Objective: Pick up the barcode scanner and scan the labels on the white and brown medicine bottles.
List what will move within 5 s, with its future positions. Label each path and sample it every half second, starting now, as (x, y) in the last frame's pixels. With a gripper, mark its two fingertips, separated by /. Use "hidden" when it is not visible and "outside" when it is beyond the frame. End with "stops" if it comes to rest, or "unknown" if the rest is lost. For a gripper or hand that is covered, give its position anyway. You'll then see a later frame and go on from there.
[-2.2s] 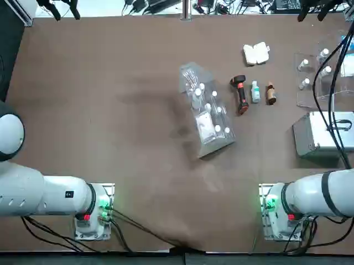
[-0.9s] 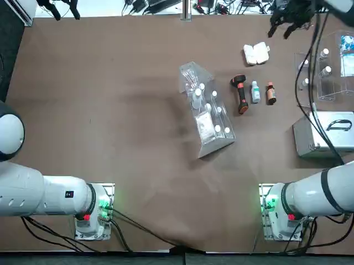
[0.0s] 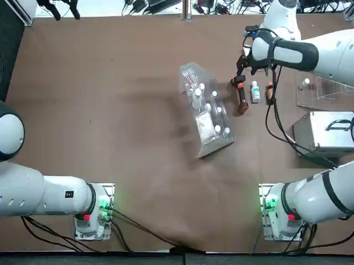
black and red barcode scanner: (240, 94) (240, 94) (240, 94) (240, 94) (240, 94) (240, 94) (240, 94) (241, 94) (244, 91) (248, 88) (254, 90)
right gripper: (238, 74)/(252, 75) (237, 81)/(250, 81) (235, 88)/(249, 88) (235, 91)/(249, 91) (236, 93)/(249, 94) (235, 95)/(248, 96) (235, 96)/(247, 97) (238, 98)/(245, 98) (242, 96)/(248, 96) (245, 94)/(252, 93) (252, 95)/(258, 95)

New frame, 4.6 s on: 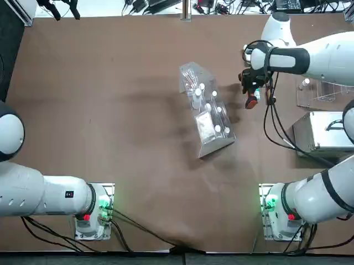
black and red barcode scanner: (248, 88) (255, 90) (261, 93) (267, 96) (267, 96) (273, 94) (281, 93) (285, 91) (284, 91) (282, 91) (267, 82)
right gripper: (246, 93)/(253, 93) (253, 96)/(259, 95) (259, 98)/(266, 98) (265, 100)/(273, 100) (265, 100)/(273, 100) (271, 99)/(278, 99) (280, 98)/(287, 97) (284, 97)/(291, 96) (282, 97)/(290, 96) (281, 96)/(288, 96) (265, 87)/(273, 86)

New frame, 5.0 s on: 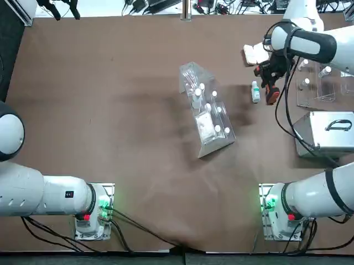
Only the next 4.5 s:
black and red barcode scanner: (267, 82) (251, 78) (244, 79) (241, 81) (240, 85) (238, 89) stops
right gripper: (265, 87)/(273, 86) (249, 84)/(257, 83) (242, 85)/(249, 84) (239, 86)/(246, 86) (238, 90)/(245, 89) (235, 92)/(245, 92) (236, 80)/(249, 80) (239, 63)/(254, 63) (260, 41)/(276, 41) (284, 19)/(302, 18)

